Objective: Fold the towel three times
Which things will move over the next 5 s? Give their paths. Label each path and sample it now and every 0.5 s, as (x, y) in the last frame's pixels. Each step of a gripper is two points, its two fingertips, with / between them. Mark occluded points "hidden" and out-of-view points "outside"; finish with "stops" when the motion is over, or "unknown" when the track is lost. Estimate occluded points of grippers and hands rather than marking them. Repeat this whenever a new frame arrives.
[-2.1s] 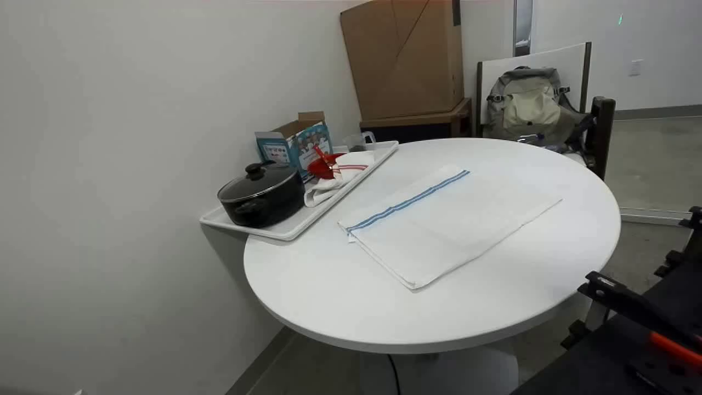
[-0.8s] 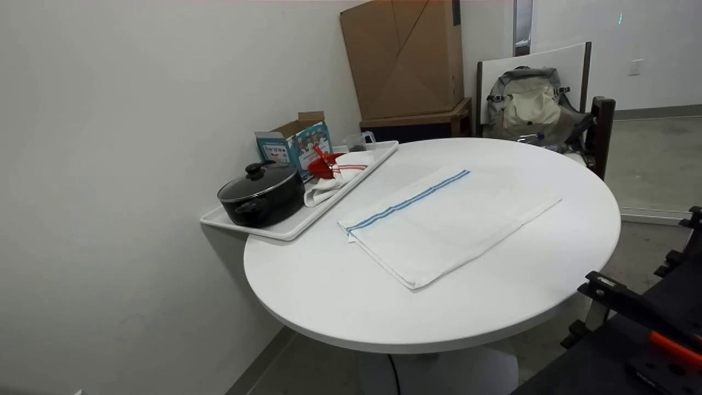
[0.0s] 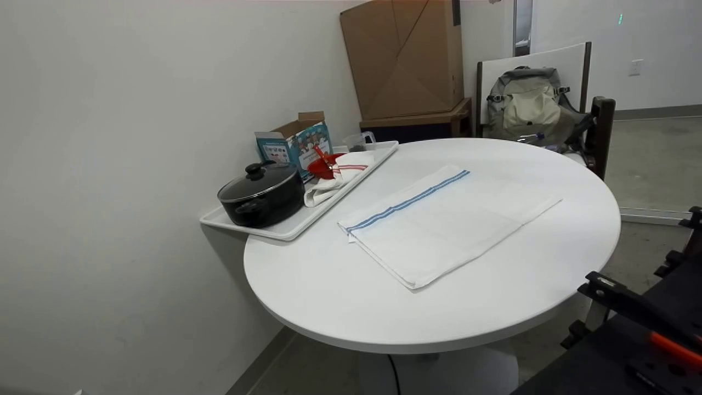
gripper: outside/(499, 2) (531, 20)/(490, 28) (525, 65)/(485, 72) (543, 103)/(503, 111) (556, 123)/(516, 132) (561, 146)/(522, 154) (572, 155)/(531, 164) (571, 165)/(531, 174) (569, 180)/(530, 189) (574, 192)/(540, 200) (564, 198)/(552, 201)

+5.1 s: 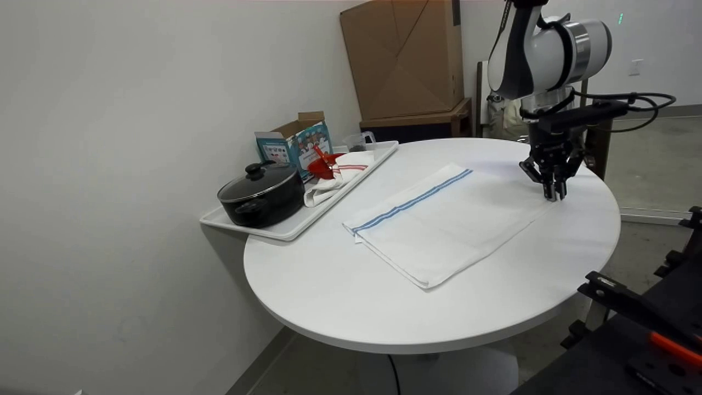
white towel with blue stripes: (448, 222) (453, 218) (466, 206) (480, 200) (480, 208) (497, 231) (499, 241) stops
gripper: (562, 198)/(554, 200) (557, 190)/(555, 191) (540, 140)/(538, 141) (516, 119)/(515, 120) (507, 158)/(505, 158) (569, 168)/(568, 169) (603, 153)/(590, 163) (570, 127)/(546, 142) (491, 76)/(458, 85) (460, 75)/(425, 83) (468, 76)/(433, 84)

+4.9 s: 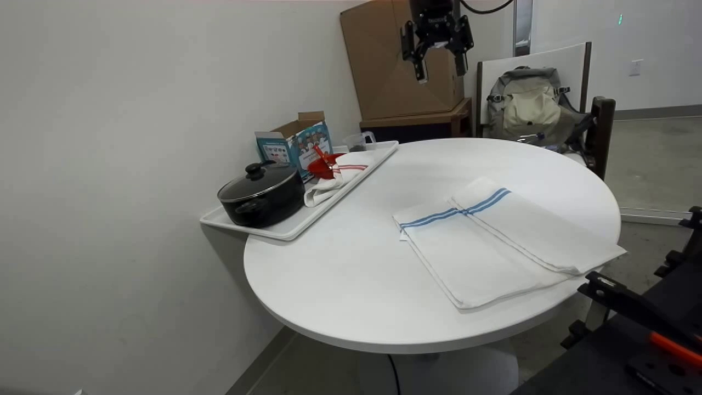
gripper: (463, 76)/(428, 84) (488, 66)/(458, 71) (494, 60)/(468, 64) (476, 85)/(451, 92) (433, 107)/(406, 118) (416, 144)/(387, 157) (414, 174)/(385, 190) (418, 187)/(390, 205) (420, 191)/(393, 210) (419, 202)/(395, 221) (413, 211)/(405, 219)

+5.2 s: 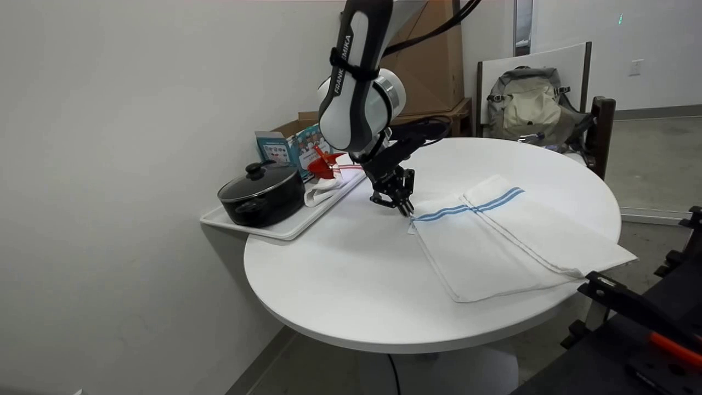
white towel with blue stripes: (509, 240) (480, 224) (432, 199) (420, 189) (430, 187) (445, 184) (461, 182) (481, 184) (495, 188) stops
gripper: (412, 213)/(409, 215) (410, 186)/(410, 186) (400, 142)/(400, 142) (402, 134)/(402, 134) (432, 125)/(432, 125) (473, 123)/(473, 123) (493, 120)/(493, 120) (514, 131)/(513, 132) (535, 141)/(535, 142) (549, 141)/(545, 155) (525, 112)/(509, 131)

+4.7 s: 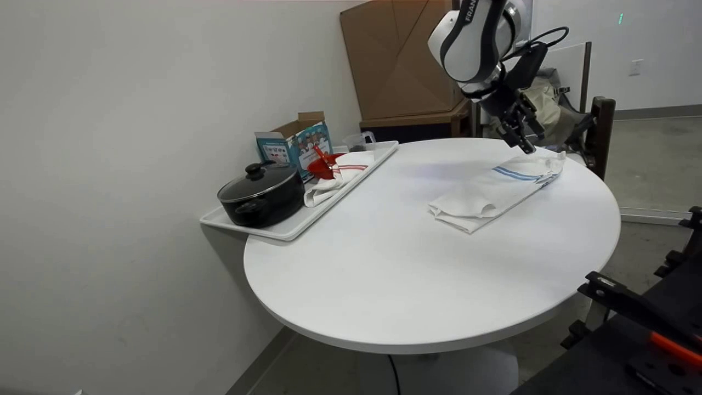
gripper: (541, 132)/(534, 151) (517, 86)/(495, 99) (524, 58)/(499, 64) (529, 62)/(504, 68) (556, 66)/(527, 75) (558, 76)/(528, 85) (562, 88)/(532, 98) (568, 113)/(538, 125) (560, 139)/(531, 150) (552, 153)/(524, 164) (543, 165)/(524, 173)

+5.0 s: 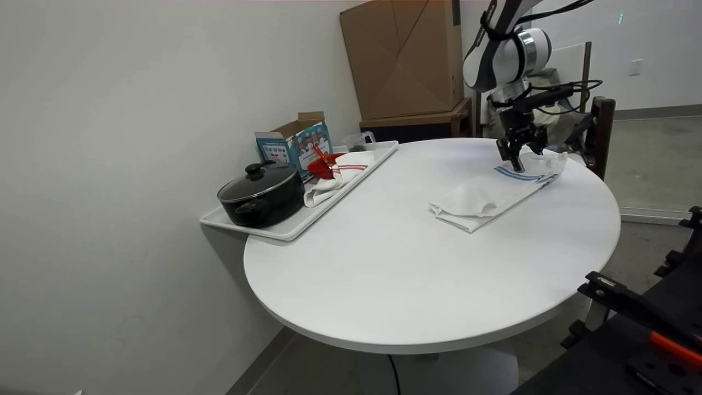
white towel with blue stripes: (500, 189) (501, 186) (513, 176) (520, 164) (494, 172) (481, 178) (489, 184) (499, 199) (508, 213) (506, 199) (503, 185)
gripper: (543, 165)/(524, 173) (533, 168)/(529, 169) (546, 152)/(543, 153) (543, 133)/(540, 134) (489, 139)/(486, 140) (470, 142)/(468, 144) (480, 149)/(478, 151) (491, 170)/(489, 172) (495, 186)/(494, 188) (498, 191)/(497, 193) (485, 145)/(484, 147)

